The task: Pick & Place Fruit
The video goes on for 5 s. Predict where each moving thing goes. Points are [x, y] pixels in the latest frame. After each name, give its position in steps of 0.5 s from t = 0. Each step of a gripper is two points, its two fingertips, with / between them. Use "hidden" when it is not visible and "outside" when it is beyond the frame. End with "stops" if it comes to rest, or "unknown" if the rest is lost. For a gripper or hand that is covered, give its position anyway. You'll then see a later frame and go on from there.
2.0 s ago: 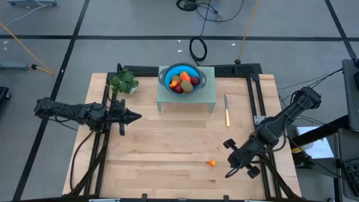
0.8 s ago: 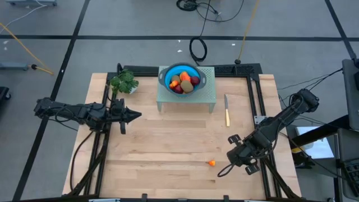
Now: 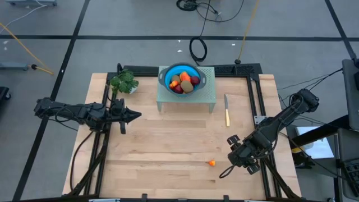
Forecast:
yellow-red cherry: hidden hidden hidden hidden hidden hidden hidden hidden hidden [216, 167] [202, 162]
robot's left gripper: [142, 114]/[142, 115] [142, 114]/[142, 115] [142, 114]/[142, 115] [142, 114]/[142, 115] [142, 114]/[142, 115] [142, 114]/[142, 115] [142, 114]/[142, 115] [142, 114]/[142, 115] [142, 115]/[142, 115] [142, 121]/[142, 122] [142, 121]/[142, 122]
robot's right gripper: [240, 164]/[235, 157] [241, 162]/[236, 155] [239, 162]/[234, 156] [238, 161]/[233, 155] [236, 163]/[231, 157] [237, 162]/[232, 156] [236, 161]/[232, 156] [236, 161]/[233, 157] [230, 167]/[228, 163] [218, 171]/[216, 167] [200, 168]/[197, 163]

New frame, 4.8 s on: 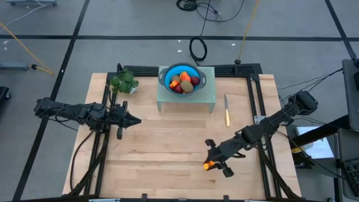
yellow-red cherry: [206, 166] [196, 155] [191, 149] [190, 149] [188, 142] [185, 131] [187, 114] [190, 94] [194, 75] [194, 69] [190, 67]
robot's right gripper: [207, 170]/[205, 166] [192, 158]/[191, 154] [188, 150]/[188, 148] [188, 149]/[188, 149] [186, 143]/[185, 141] [184, 135]/[183, 131] [181, 118]/[181, 113] [186, 96]/[187, 91] [191, 78]/[192, 73] [192, 73]/[193, 69] [187, 70]/[188, 66]

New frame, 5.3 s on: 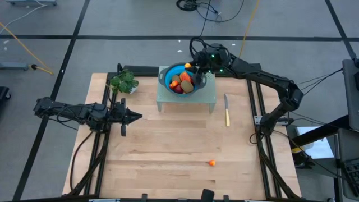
yellow-red cherry: [188, 66] [187, 69] [188, 70] [190, 69] [190, 69] [190, 70] [190, 72] stops
robot's right gripper: [186, 69]/[187, 65] [185, 71]/[187, 68] [187, 72]/[188, 69] [188, 73]/[190, 69] [188, 72]/[190, 68] [187, 73]/[190, 68] [187, 72]/[191, 65] [189, 82]/[190, 75] [191, 105]/[190, 98] [195, 132]/[193, 127] [204, 152]/[202, 147]

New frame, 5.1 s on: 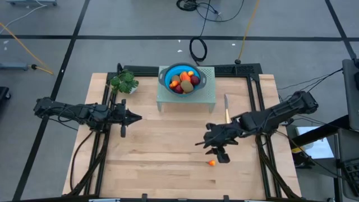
robot's right gripper: [206, 154]/[204, 148] [208, 155]/[206, 150] [207, 153]/[206, 148] [207, 156]/[206, 147] [203, 157]/[201, 147] [210, 161]/[208, 151] [212, 169]/[210, 159] [210, 168]/[209, 158] [210, 168]/[210, 158] stops

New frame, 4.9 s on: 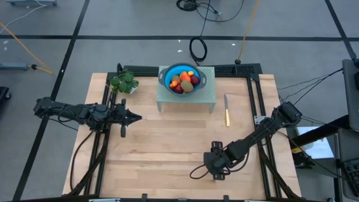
orange-red cherry: hidden hidden hidden hidden [204, 159] [195, 152] [189, 146] [187, 142] [186, 137] [185, 129] [185, 126]
robot's left gripper: [142, 118]/[142, 118] [142, 118]/[142, 118] [142, 118]/[142, 118] [142, 118]/[142, 118] [142, 118]/[142, 118] [142, 117]/[142, 118] [142, 118]/[142, 118] [143, 116]/[143, 116] [142, 114]/[142, 115] [147, 114]/[147, 114] [160, 114]/[159, 117]
robot's right gripper: [211, 168]/[211, 158] [213, 168]/[213, 158] [213, 167]/[213, 158] [212, 165]/[212, 159] [206, 163]/[207, 159] [194, 156]/[195, 152] [186, 148]/[185, 145] [185, 146]/[185, 143] [184, 140]/[185, 137] [182, 129]/[183, 125] [182, 129]/[182, 124]

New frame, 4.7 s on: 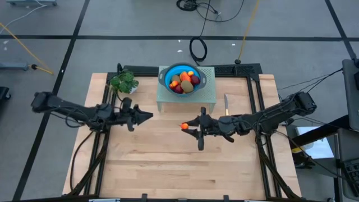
robot's left gripper: [153, 114]/[153, 115] [164, 114]/[163, 118] [176, 118]/[176, 123] [184, 120]/[185, 126] [186, 117]/[189, 123] [186, 118]/[188, 123] [187, 120]/[188, 123] [186, 121]/[188, 124] [187, 123]/[188, 126] [186, 126]/[187, 129] [186, 127]/[187, 131]

